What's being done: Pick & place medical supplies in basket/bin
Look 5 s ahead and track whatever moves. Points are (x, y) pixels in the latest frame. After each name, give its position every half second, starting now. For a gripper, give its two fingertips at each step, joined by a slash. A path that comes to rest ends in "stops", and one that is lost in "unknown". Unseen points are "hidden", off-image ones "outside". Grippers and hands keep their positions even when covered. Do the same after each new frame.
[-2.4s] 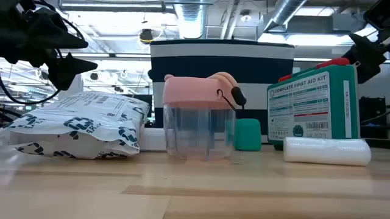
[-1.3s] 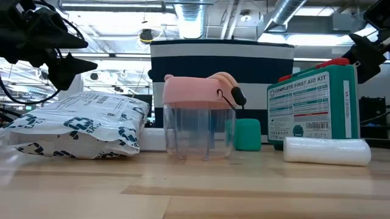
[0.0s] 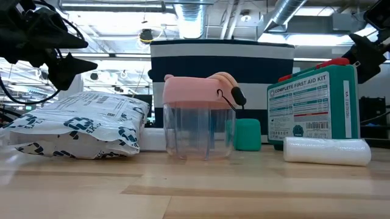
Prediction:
robot's right gripper: outside/(353, 39) outside/(353, 39) outside/(343, 16) outside outside (284, 14)/(297, 29) (288, 50)/(305, 58) (287, 52)/(305, 60) (292, 58)/(309, 66) (297, 83)/(311, 86) (294, 93)/(306, 95)

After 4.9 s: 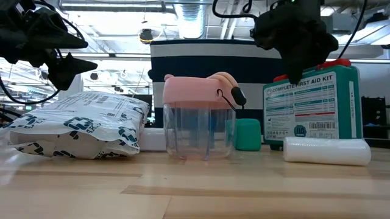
green first aid kit: (313, 106) (311, 106) (321, 98) hidden hidden hidden (230, 0) hidden hidden hidden hidden
robot's left gripper: (96, 65)/(87, 47) (96, 66)/(87, 48) (95, 67)/(87, 48) (95, 67)/(87, 49) (95, 67)/(87, 49) (95, 67)/(87, 49) (97, 66)/(88, 50) (100, 28)/(91, 15) stops
robot's right gripper: (296, 87)/(308, 89) (301, 121)/(309, 117) (312, 106)/(319, 104) (320, 56)/(329, 63) outside/(253, 6) outside outside (216, 31)/(221, 32) (198, 70)/(202, 67) (198, 94)/(200, 89) (196, 92)/(198, 84)

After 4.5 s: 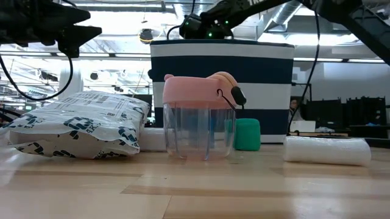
robot's left gripper: (100, 28)/(90, 15) (100, 28)/(89, 15) (98, 27)/(86, 11) (98, 26)/(84, 10) (98, 26)/(84, 8) (98, 26)/(84, 8) (98, 26)/(84, 8) (97, 33)/(82, 18) (97, 35)/(84, 23) (103, 35)/(90, 25) (106, 32)/(91, 20)
robot's right gripper: (198, 94)/(200, 89) (196, 92)/(198, 84) (195, 86)/(196, 76) (192, 48)/(197, 38) outside outside/(250, 1) (260, 26)/(255, 36) (267, 77)/(257, 82) (268, 106)/(258, 105) (277, 132)/(265, 129) (271, 154)/(259, 148)

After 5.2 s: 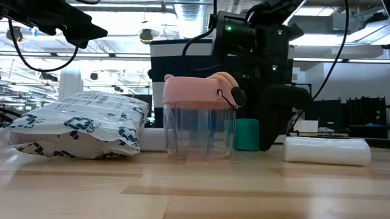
green bandage roll: (244, 134) (244, 134) (247, 134) (245, 93) (232, 39) (223, 9) hidden hidden hidden hidden hidden
robot's left gripper: (106, 32)/(91, 20) (106, 32)/(91, 20) (106, 32)/(91, 20) (105, 35)/(90, 23) (104, 32)/(89, 19) (105, 30)/(90, 15) (107, 26)/(94, 10) (111, 31)/(102, 19) (111, 31)/(102, 19) (110, 34)/(101, 22) (110, 34)/(101, 23)
robot's right gripper: (262, 152)/(251, 145) (254, 151)/(243, 144) (254, 150)/(248, 147) (259, 113)/(253, 112) (218, 17)/(216, 21) (215, 5)/(217, 4) (212, 68)/(213, 69) (203, 90)/(205, 92) (199, 92)/(201, 92) (203, 88)/(206, 88) (219, 48)/(224, 49)

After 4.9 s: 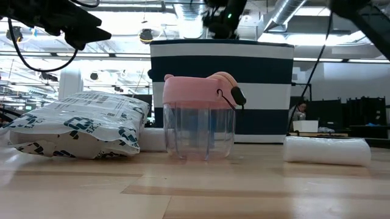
robot's right gripper: (215, 59)/(220, 59) (235, 11)/(237, 16) outside/(235, 2) (223, 4)/(221, 19) (258, 15)/(251, 27) (263, 35)/(255, 50) (260, 91)/(255, 95) (258, 148)/(251, 142) (235, 162)/(229, 155) (227, 159)/(219, 151) (211, 156)/(201, 147)

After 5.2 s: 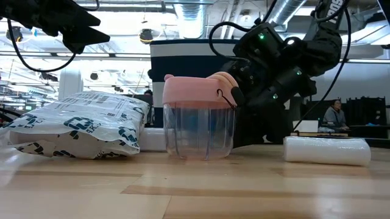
blue bandage roll: (200, 130) (200, 130) (200, 129) (204, 97) (210, 59) hidden hidden hidden hidden hidden hidden
robot's right gripper: (206, 153)/(197, 144) (202, 150)/(195, 142) (201, 149)/(199, 145) (204, 121)/(204, 119) (210, 50)/(211, 55) outside (227, 9)/(229, 13) (236, 66)/(239, 68) (242, 87)/(245, 88) (241, 87)/(246, 86) (237, 79)/(241, 78)

